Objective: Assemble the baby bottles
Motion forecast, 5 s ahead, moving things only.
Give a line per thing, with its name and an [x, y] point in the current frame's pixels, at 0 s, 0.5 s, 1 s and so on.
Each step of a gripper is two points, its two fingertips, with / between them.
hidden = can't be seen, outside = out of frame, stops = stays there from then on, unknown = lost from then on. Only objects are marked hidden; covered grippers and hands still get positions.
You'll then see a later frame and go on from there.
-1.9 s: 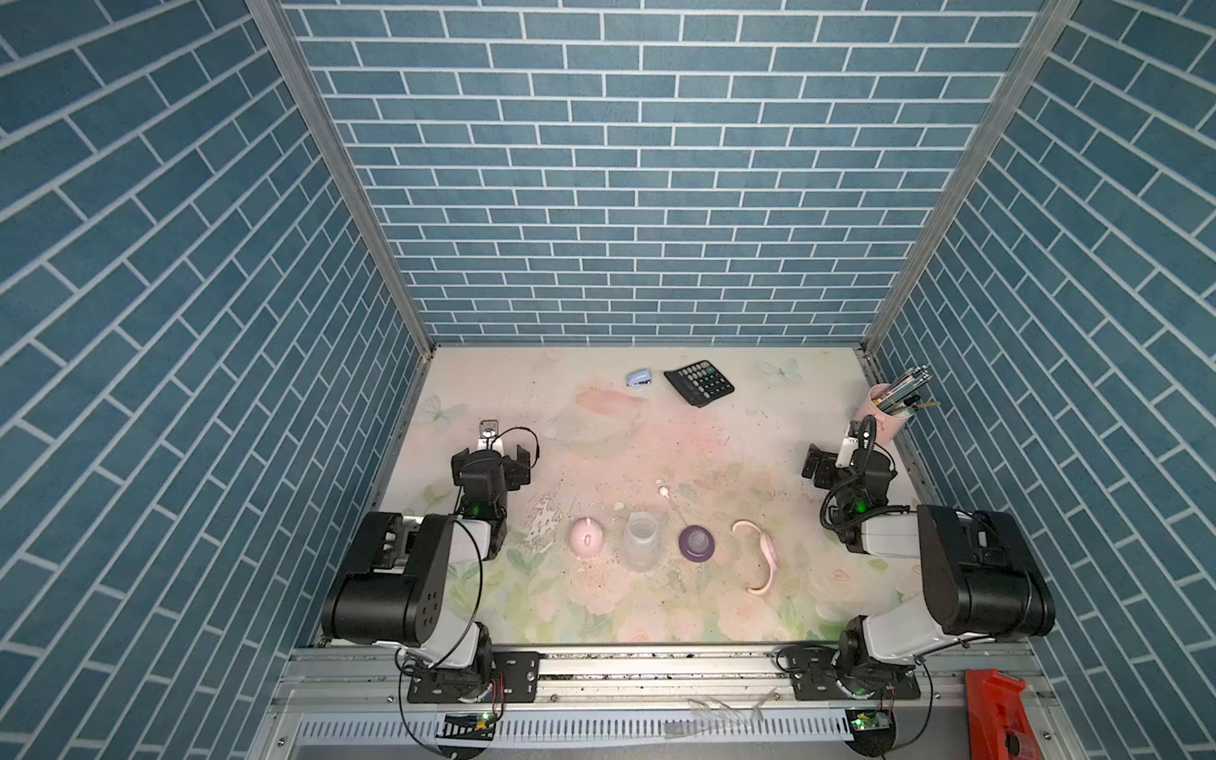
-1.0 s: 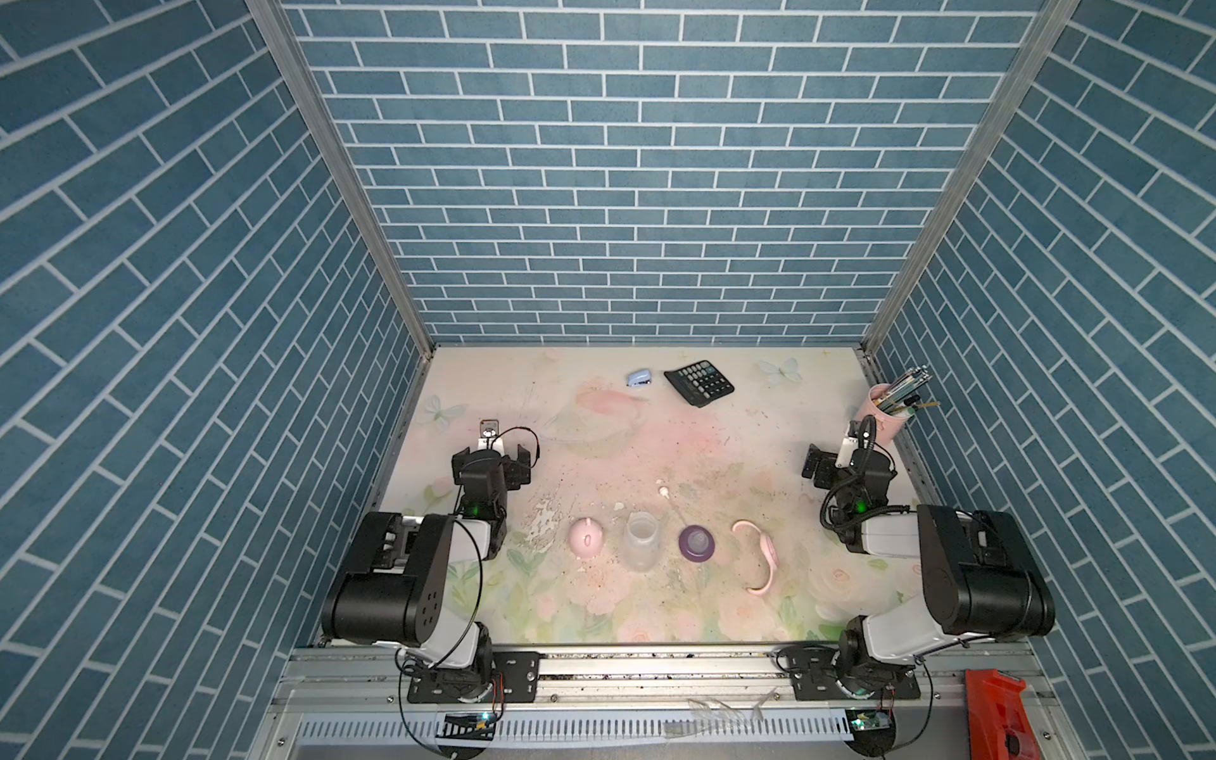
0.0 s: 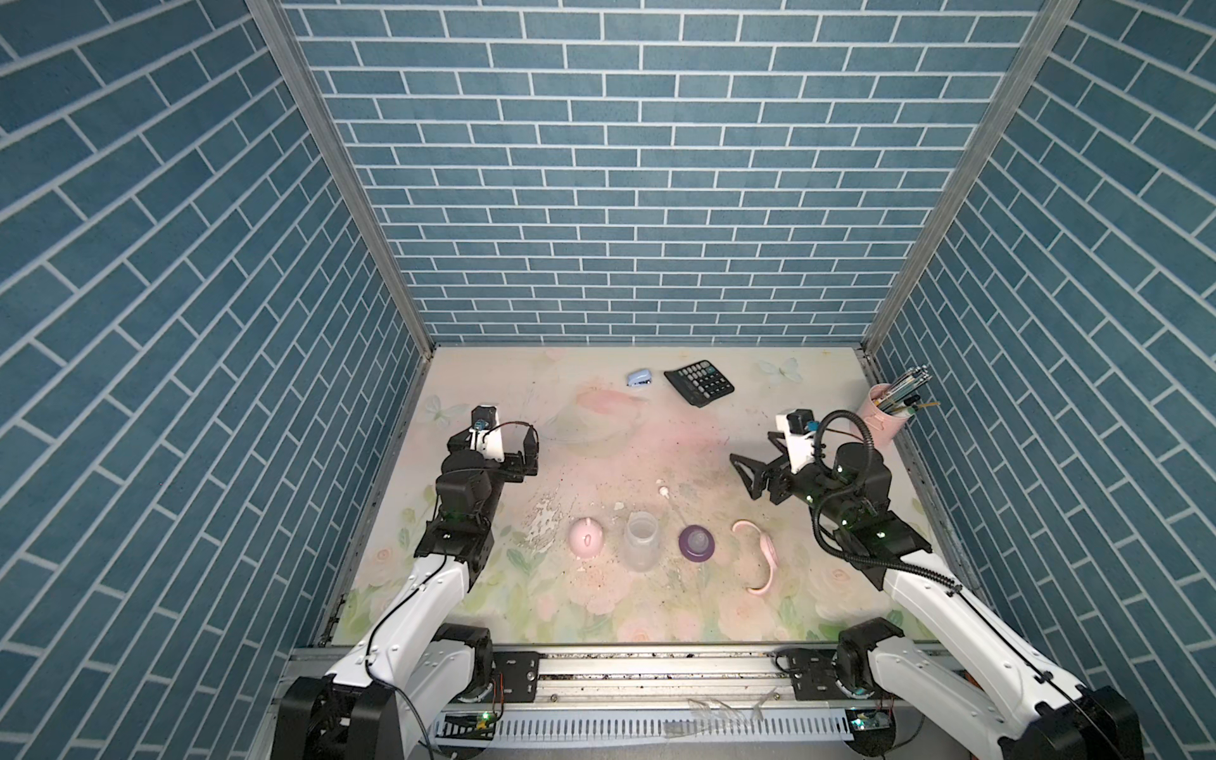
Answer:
clear bottle body: [642, 540] [642, 540] [642, 540] [642, 540] [643, 537] [655, 507] [674, 452] [660, 436] [651, 434] [641, 427] [618, 427]
robot's left gripper: [480, 425]/[531, 428] [491, 427]/[541, 433] [491, 427]/[541, 433] [489, 427]/[540, 433] [490, 428]/[540, 433] [508, 425]/[555, 435] [601, 411]/[626, 454] [643, 443]/[655, 489] [654, 438]/[664, 483] [647, 434]/[661, 473] [612, 429]/[639, 460]
robot's right gripper: [732, 456]/[768, 436] [668, 533]/[688, 495] [644, 555]/[659, 513] [631, 551]/[646, 510] [626, 549]/[636, 517] [634, 517]/[648, 490] [670, 439]/[688, 419] [649, 424]/[661, 406] [639, 427]/[648, 410] [642, 438]/[654, 414] [698, 470]/[725, 454]

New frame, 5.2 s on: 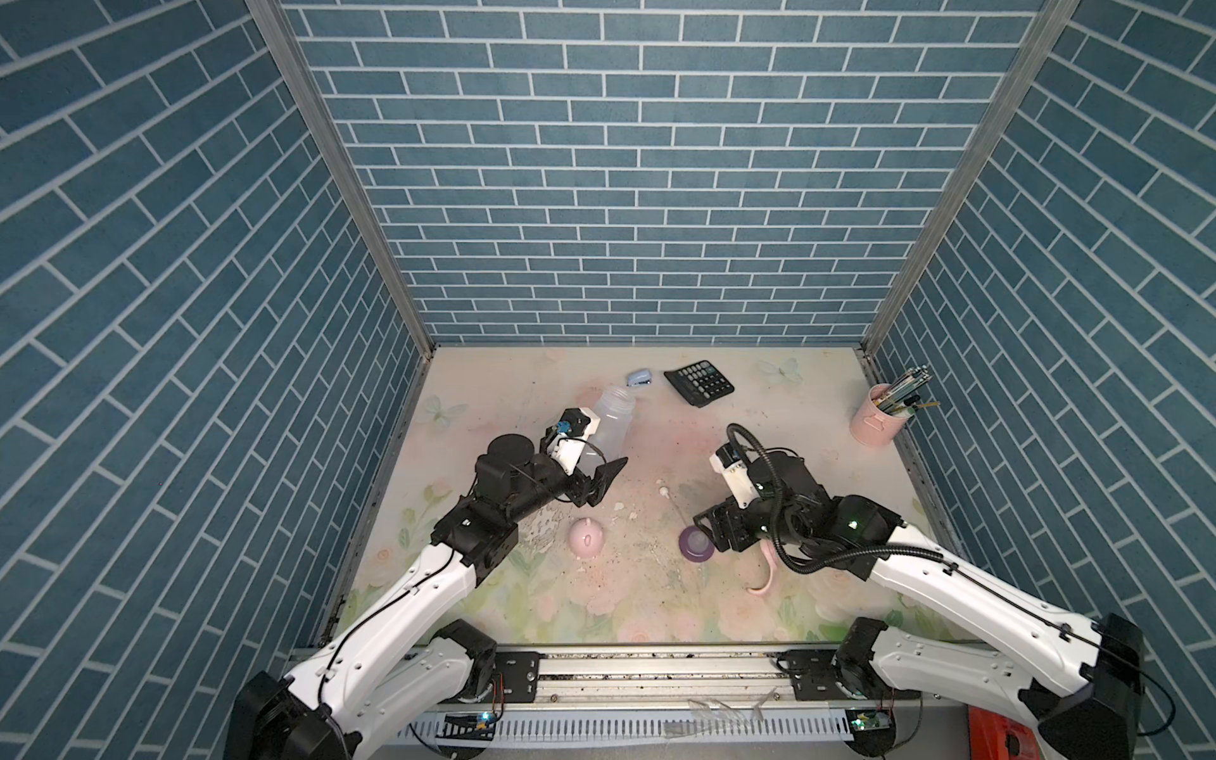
clear bottle body: [606, 429] [581, 429] [574, 429] [572, 431] [572, 433] [595, 443] [621, 456] [626, 462] [633, 462] stops
pink handle ring: [760, 553] [760, 553] [760, 553] [760, 553] [754, 559] [744, 507] [709, 449] [671, 436] [654, 441] stops
robot's left gripper: [595, 430]/[626, 459] [569, 430]/[605, 457] [561, 428]/[599, 455] [560, 430]/[597, 458] [559, 432]/[596, 460] [584, 442]/[615, 475] [630, 458]/[644, 499] [647, 463]/[647, 509] [657, 466]/[650, 512] stops
robot's right gripper: [696, 519]/[727, 501] [705, 542]/[738, 529] [759, 568]/[792, 571] [755, 577]/[778, 585] [767, 591]/[772, 593] [769, 530]/[774, 531] [719, 441]/[723, 438] [667, 413]/[670, 407] [650, 412]/[654, 406] stops

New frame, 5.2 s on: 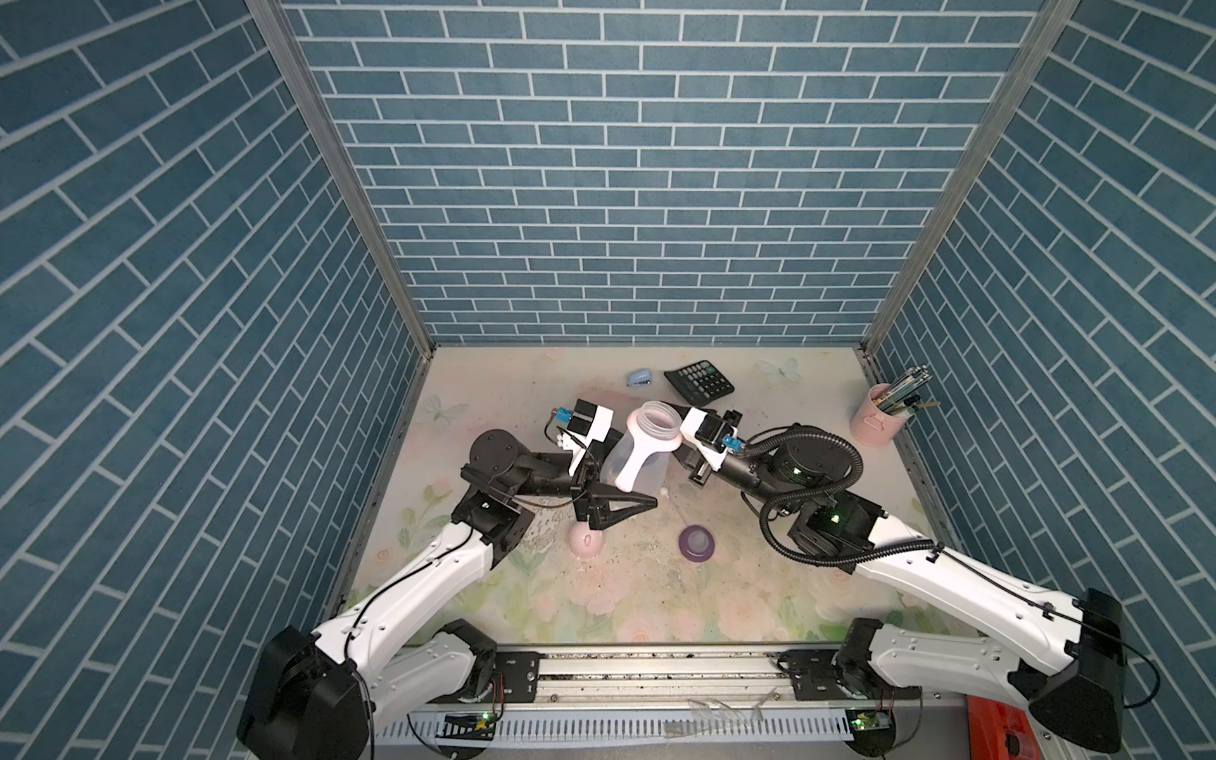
clear bottle body: [638, 454] [635, 448] [606, 441] [581, 441] [576, 445] [576, 445] [576, 445] [576, 445] [576, 445] [580, 449] [583, 452]
pink handle ring: [650, 439] [645, 433] [613, 425] [587, 425] [581, 427] [581, 427] [581, 427] [581, 427] [581, 428] [587, 433] [591, 437]
robot's left gripper: [661, 457]/[656, 501] [652, 441]/[657, 489] [605, 423]/[633, 461] [570, 433]/[605, 464] [566, 434]/[602, 464] [566, 434]/[602, 465] [565, 434]/[601, 465] [565, 434]/[601, 465] [565, 434]/[601, 465] [573, 439]/[607, 471] [575, 442]/[608, 475]
robot's right gripper: [646, 427]/[658, 407] [661, 470]/[688, 418] [687, 495]/[721, 462] [684, 527]/[726, 503] [681, 551]/[722, 531] [680, 555]/[718, 538] [681, 557]/[716, 541] [684, 556]/[715, 542] [689, 552]/[719, 539] [687, 518]/[718, 504] [737, 527]/[769, 523]

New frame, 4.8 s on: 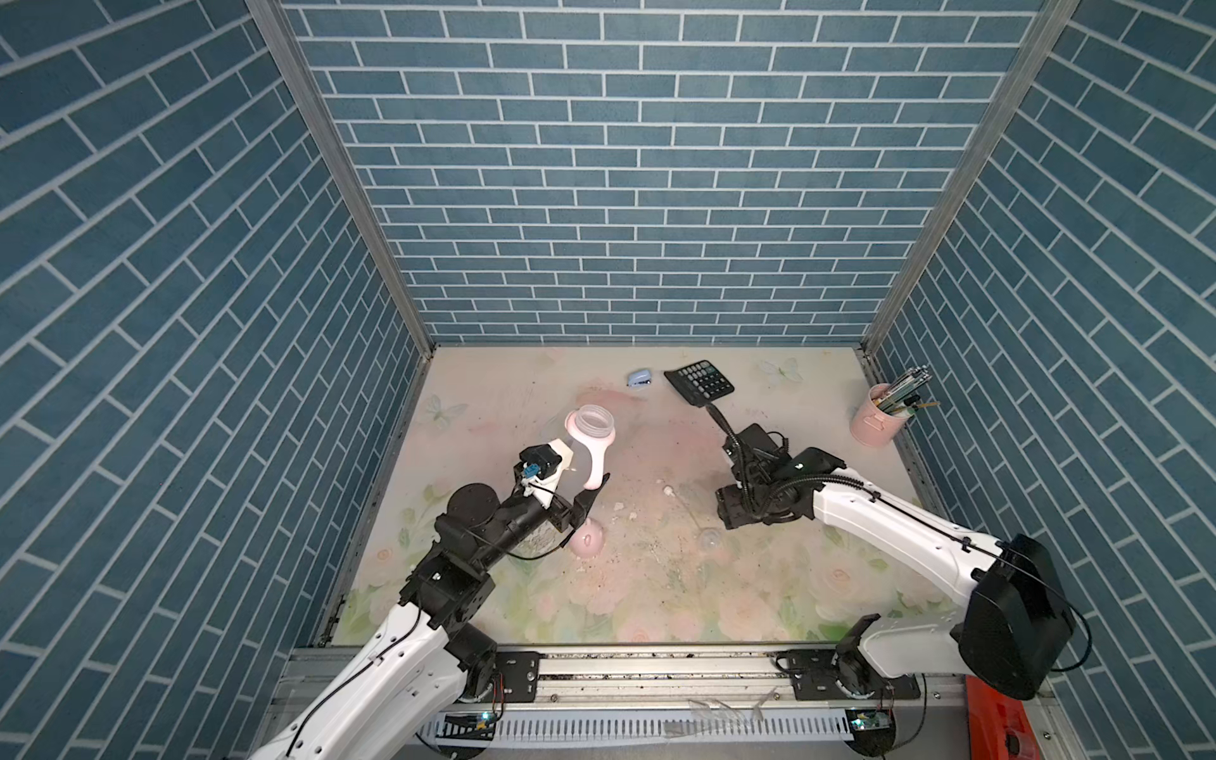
clear bottle body: [583, 452] [583, 452] [585, 452] [587, 454] [587, 454] [586, 454] [585, 454] [588, 458] [605, 474] [623, 488] [625, 490]
pink handle ring: [591, 437] [591, 437] [593, 437] [594, 439] [595, 439] [594, 439] [593, 439] [596, 442] [615, 459] [636, 475] [638, 476]
purple screw collar: hidden [752, 536] [722, 540] [719, 540] hidden hidden hidden hidden [718, 540] stops
clear nipple with weighted straw: [695, 521] [695, 521] [693, 521] [693, 521] [693, 521] hidden hidden hidden [701, 492] [684, 462] [675, 462]
robot's left gripper: [575, 442]/[608, 474] [575, 442]/[608, 475] [576, 443]/[610, 477] [577, 445]/[610, 478] [577, 445]/[610, 478] [577, 445]/[610, 478] [575, 445]/[608, 478] [580, 446]/[612, 480] [602, 465]/[627, 502] [624, 477]/[642, 516] [626, 479]/[643, 520]
robot's right gripper: [720, 513]/[752, 505] [733, 534]/[773, 530] [699, 541]/[730, 528] [687, 530]/[719, 511] [667, 552]/[697, 530] [667, 558]/[697, 541] [673, 558]/[696, 547] [677, 535]/[699, 525] [697, 465]/[719, 455] [681, 434]/[699, 418] [668, 443]/[685, 427]

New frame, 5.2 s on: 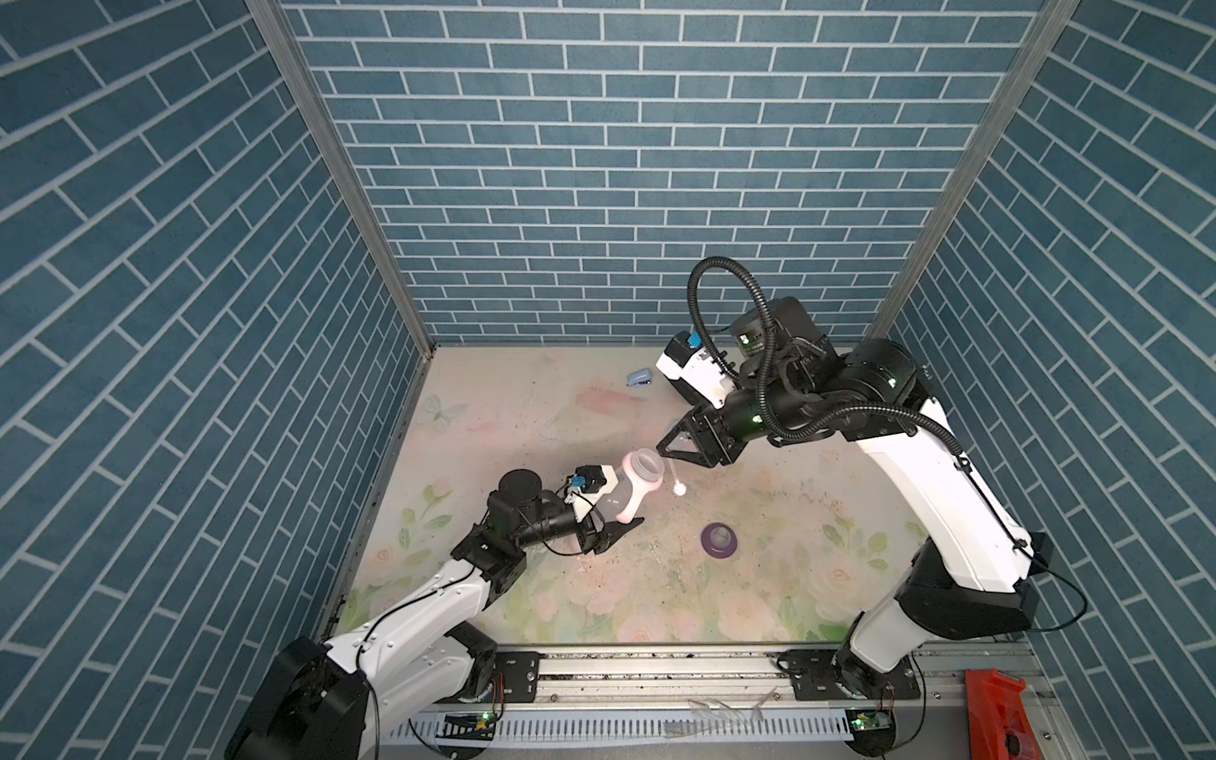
clear nipple with weighted straw: [671, 462] [655, 462] [660, 455] [663, 449] [648, 465] [638, 475] stops
robot's right gripper: [660, 450]/[676, 434] [653, 446]/[669, 429] [655, 443]/[670, 425] [666, 440]/[681, 421] [649, 452]/[664, 433] [640, 471]/[654, 455] [639, 470]/[653, 456] [636, 467]/[653, 452] [649, 462]/[671, 442] [660, 439]/[667, 434] [649, 445]/[658, 438]

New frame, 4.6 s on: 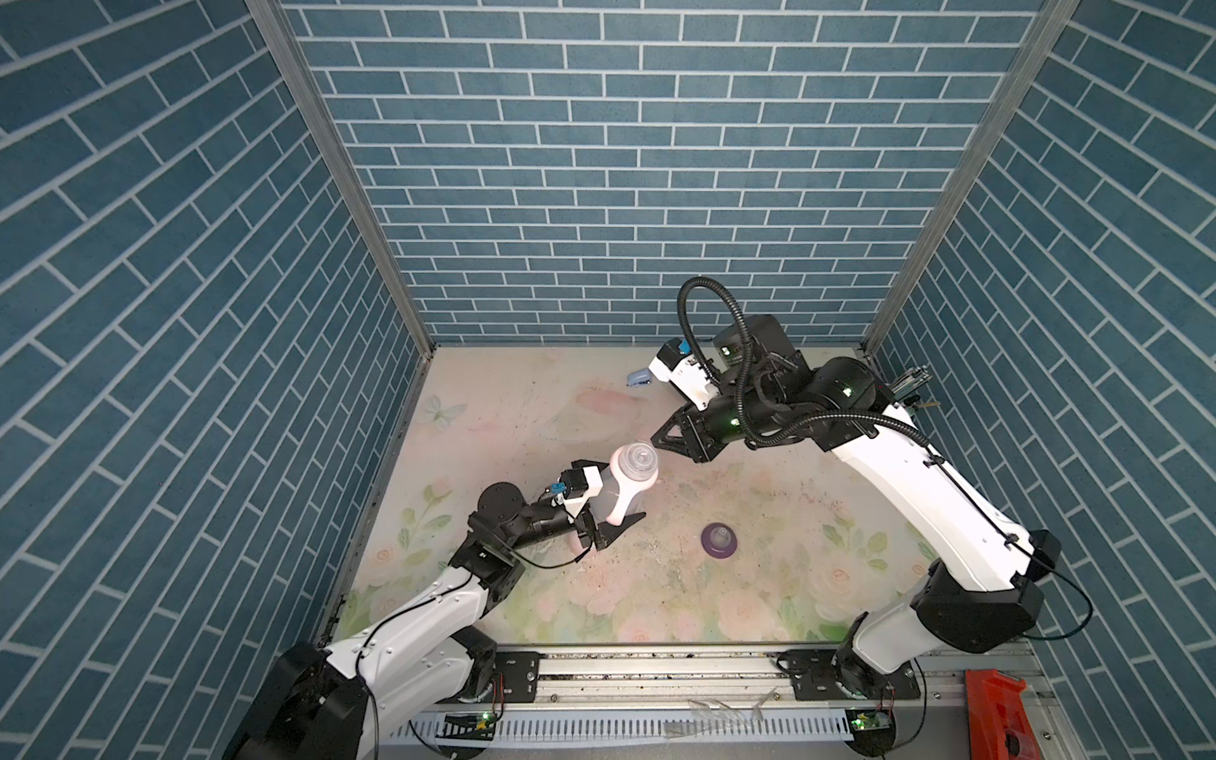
clear bottle body: [621, 484] [615, 483] [601, 473] [593, 470] [593, 471] [593, 473] [595, 475] [614, 483] [625, 488] [630, 494] [629, 499]
pink handle ring: [631, 475] [624, 472] [608, 464] [599, 460] [600, 462] [600, 464] [602, 465] [625, 475] [640, 478] [650, 483] [650, 487]
purple screw collar: [718, 540] [718, 540] [718, 540] [718, 540] [718, 540] [718, 540] [720, 540] [703, 460] [691, 454] [680, 454] [672, 463]
clear nipple with weighted straw: [633, 469] [626, 468] [610, 458] [601, 455] [601, 456] [602, 458] [604, 460] [627, 469] [641, 472] [649, 477] [648, 481]
robot's left gripper: [628, 468]/[644, 513] [625, 467]/[642, 512] [596, 454]/[624, 494] [589, 453]/[619, 491] [589, 455]/[619, 493] [590, 456]/[619, 494] [592, 457]/[620, 496] [618, 467]/[637, 512] [638, 478]/[646, 527] [642, 487]/[648, 532] [641, 493]/[646, 538]
robot's right gripper: [653, 442]/[658, 438] [662, 442]/[680, 430] [711, 532]/[752, 509] [700, 546]/[737, 528] [703, 554]/[738, 539] [704, 552]/[738, 539] [705, 549]/[735, 538] [693, 474]/[721, 462] [702, 458]/[716, 436] [672, 475]/[685, 453] [666, 487]/[680, 466]

